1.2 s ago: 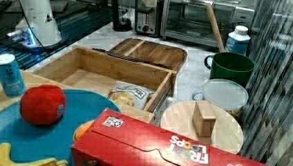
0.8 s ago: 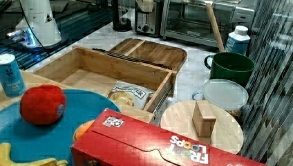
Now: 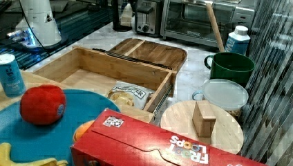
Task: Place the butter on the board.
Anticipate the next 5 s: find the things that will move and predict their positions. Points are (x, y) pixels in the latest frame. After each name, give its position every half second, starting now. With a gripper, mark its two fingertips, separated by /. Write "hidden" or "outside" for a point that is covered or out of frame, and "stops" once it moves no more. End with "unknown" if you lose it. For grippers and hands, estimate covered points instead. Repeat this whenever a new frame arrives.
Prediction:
pale stick of butter: (127, 15) (122, 18) (124, 22) (127, 29) (130, 37) (131, 44) stops
black robot gripper: (122, 11)/(134, 13) (119, 14)/(129, 17) (121, 19)/(131, 23) (124, 25)/(134, 29) (125, 32)/(137, 37) (126, 38)/(139, 42) (124, 37)/(140, 43) (122, 37)/(141, 44) stops

